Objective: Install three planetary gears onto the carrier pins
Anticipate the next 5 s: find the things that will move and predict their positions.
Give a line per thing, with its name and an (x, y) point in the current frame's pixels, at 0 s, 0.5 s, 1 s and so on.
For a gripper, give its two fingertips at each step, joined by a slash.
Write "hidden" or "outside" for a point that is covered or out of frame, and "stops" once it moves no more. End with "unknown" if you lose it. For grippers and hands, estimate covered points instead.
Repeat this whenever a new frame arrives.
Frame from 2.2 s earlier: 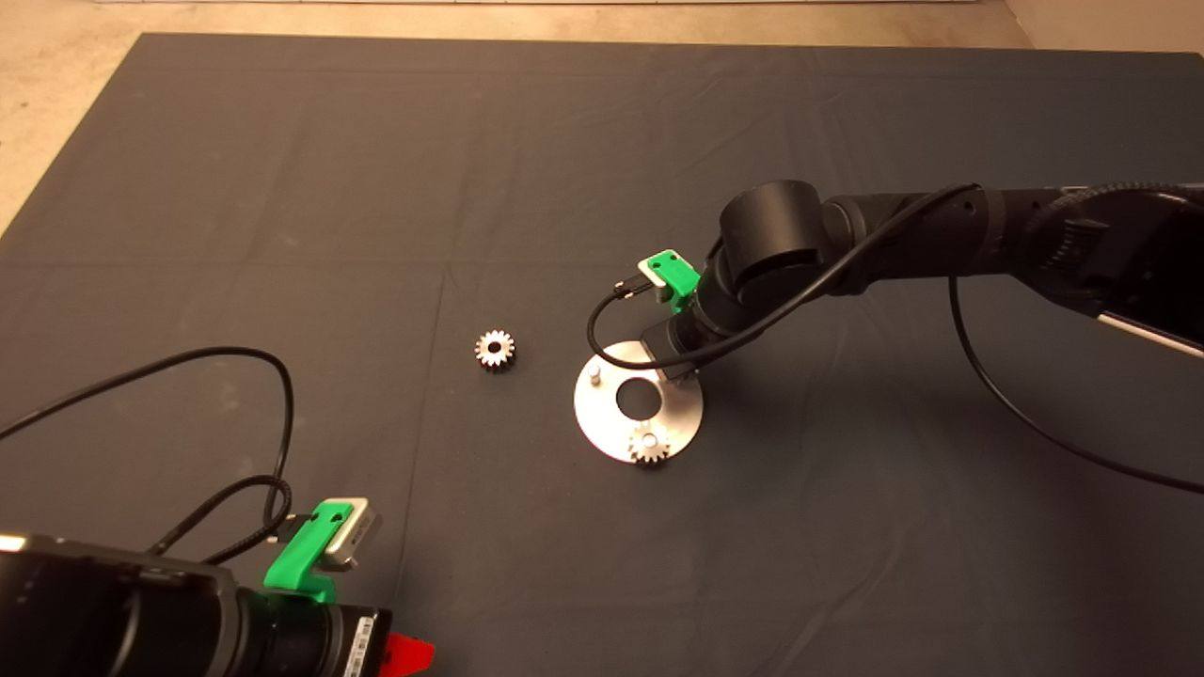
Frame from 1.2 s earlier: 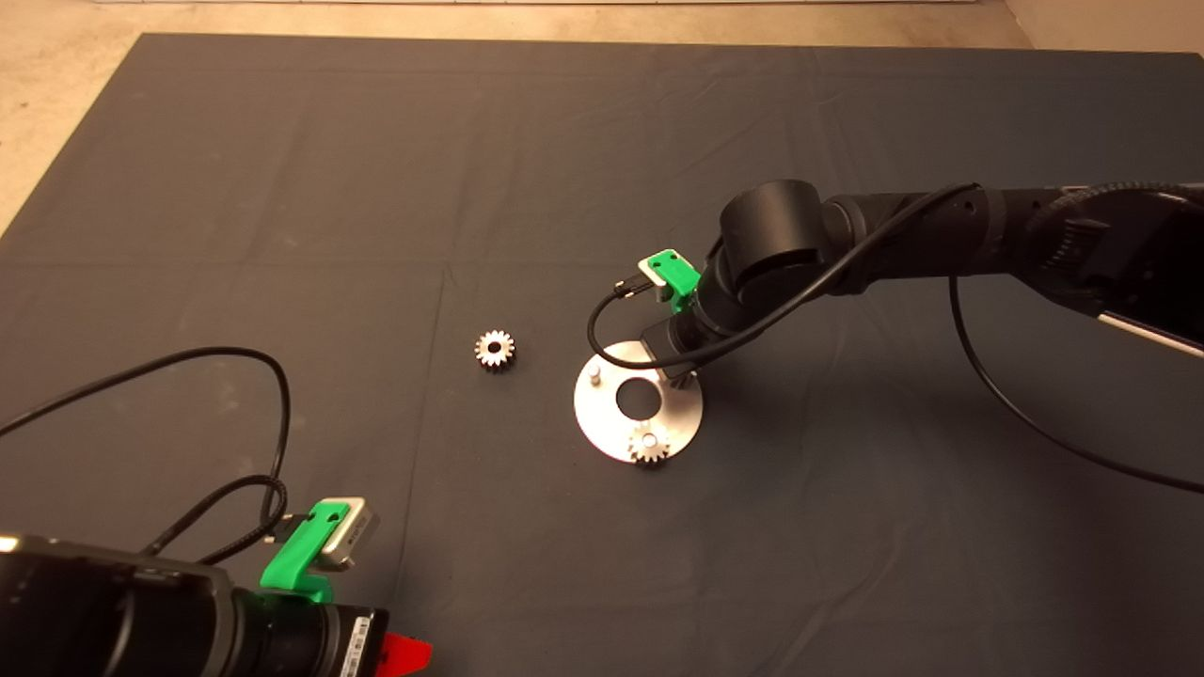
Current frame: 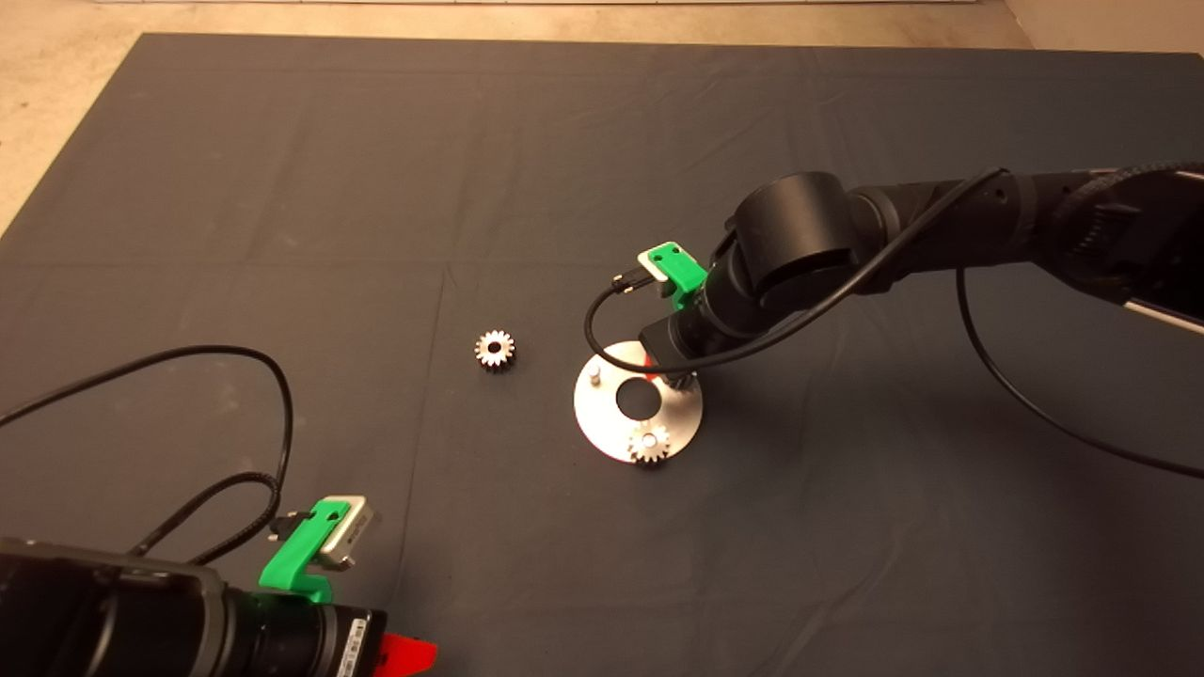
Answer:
robot's left gripper: (368, 649)/(422, 655) (351, 647)/(405, 653) (340, 631)/(393, 641) (324, 575)/(373, 601) (365, 433)/(403, 459) (438, 404)/(467, 434) (429, 365)/(458, 397) (415, 346)/(445, 378) (461, 331)/(489, 363) (471, 330)/(500, 360) (479, 328)/(508, 357)
robot's right gripper: (651, 369)/(696, 348) (700, 320)/(752, 300) (853, 346)/(925, 330) (908, 372)/(1001, 352) (929, 388)/(1025, 371) (931, 406)/(1027, 389) (926, 425)/(1021, 408) (924, 432)/(1018, 414) stops

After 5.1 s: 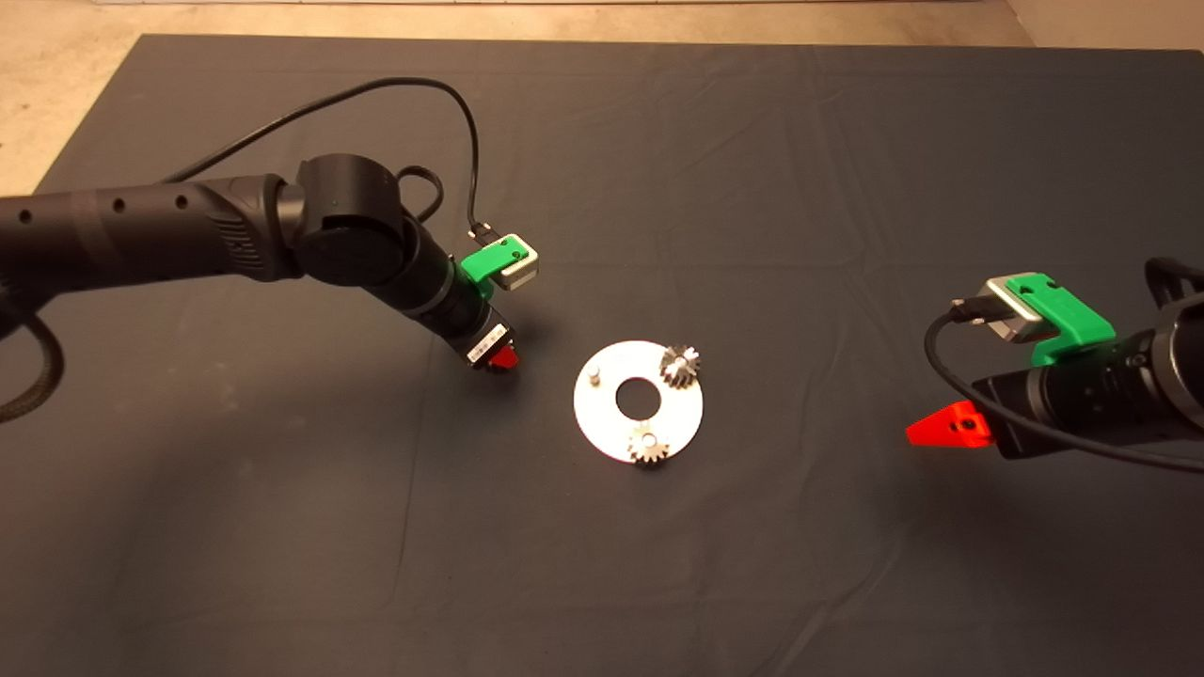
small silver gear: (495, 352) (495, 352) (495, 352) (495, 352) hidden hidden (499, 356) (505, 364) (513, 373) stops
robot's left gripper: (479, 328)/(508, 357) (482, 329)/(512, 356) (484, 328)/(514, 355) (484, 330)/(515, 357) (487, 344)/(518, 371) (489, 344)/(518, 370) (490, 346)/(514, 367) (490, 349)/(513, 370) (492, 382)/(511, 401) (492, 379)/(511, 399) (506, 375)/(525, 395)
robot's right gripper: (919, 431)/(1013, 414) (919, 432)/(1012, 416) (919, 432)/(1012, 416) (914, 464)/(1005, 448) (912, 478)/(1003, 462) (912, 478)/(1002, 461) (911, 478)/(1002, 461) (911, 478)/(1001, 461) (911, 482)/(1001, 463) (911, 491)/(1000, 470) (912, 494)/(1001, 473)

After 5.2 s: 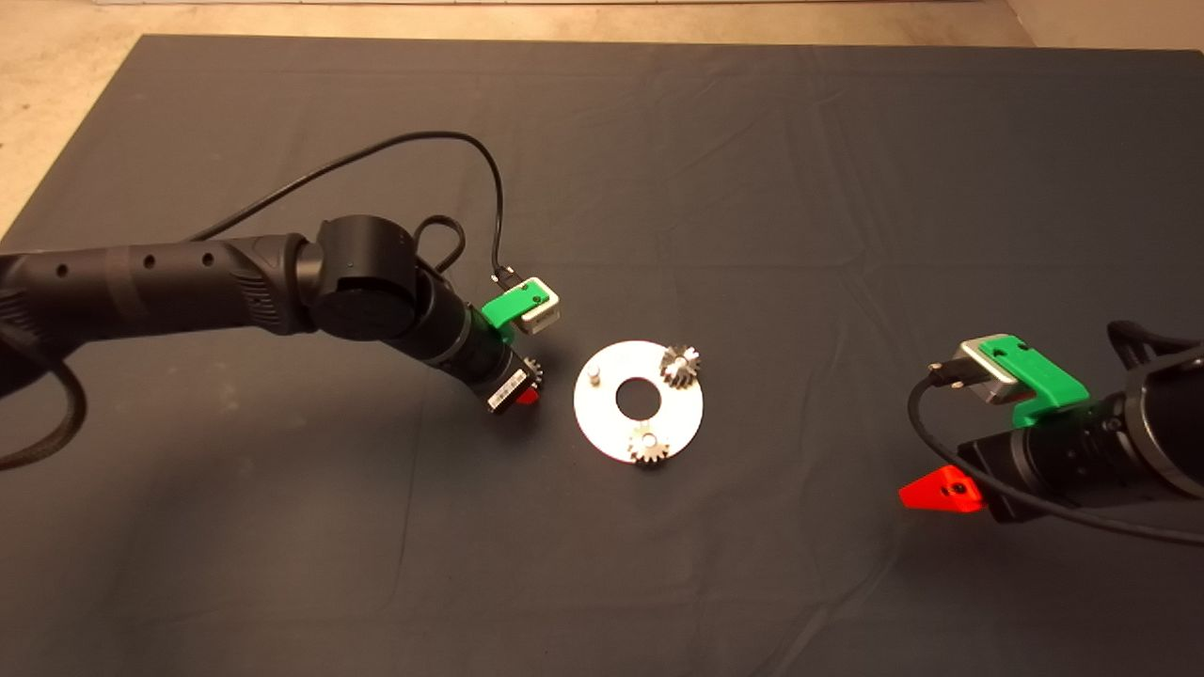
small silver gear: (523, 376) (523, 376) (523, 376) (521, 381) (541, 374) (576, 372) (590, 367) (584, 356) (583, 352) (588, 356) (595, 368)
robot's left gripper: (511, 373)/(529, 393) (511, 374)/(528, 391) (512, 375)/(527, 390) (510, 379)/(522, 392) (527, 368)/(536, 381) (531, 360)/(541, 374) (583, 368)/(592, 382) (576, 357)/(585, 371) (573, 351)/(581, 364) (581, 355)/(589, 368) (585, 366)/(594, 379)
robot's right gripper: (913, 496)/(1002, 474) (913, 497)/(1003, 475) (914, 499)/(1003, 477) (915, 503)/(1004, 481) (918, 511)/(1008, 488) (924, 523)/(1013, 496) (927, 529)/(1015, 501) stops

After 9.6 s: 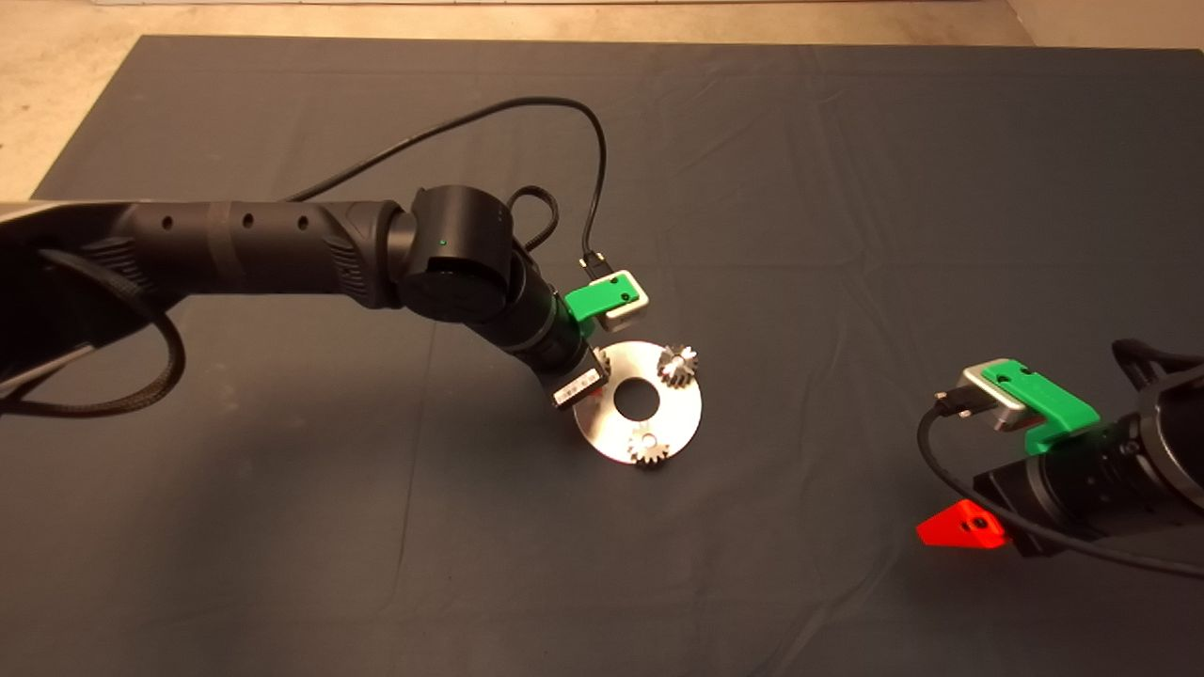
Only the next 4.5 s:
robot's left gripper: (578, 364)/(590, 383) (578, 364)/(590, 383) (579, 364)/(591, 384) (579, 371)/(591, 391) (578, 371)/(591, 394) (576, 366)/(594, 400) (483, 331)/(506, 367) (312, 454)/(360, 480) (263, 535)/(320, 552) (255, 550)/(312, 567)
robot's right gripper: (931, 533)/(1019, 504) (931, 533)/(1019, 504) (931, 533)/(1019, 504) (931, 533)/(1019, 504) (931, 533)/(1019, 504) (931, 533)/(1019, 504) (923, 499)/(1010, 467) (795, 499)/(884, 461) (776, 497)/(872, 470) (933, 456)/(1037, 460)

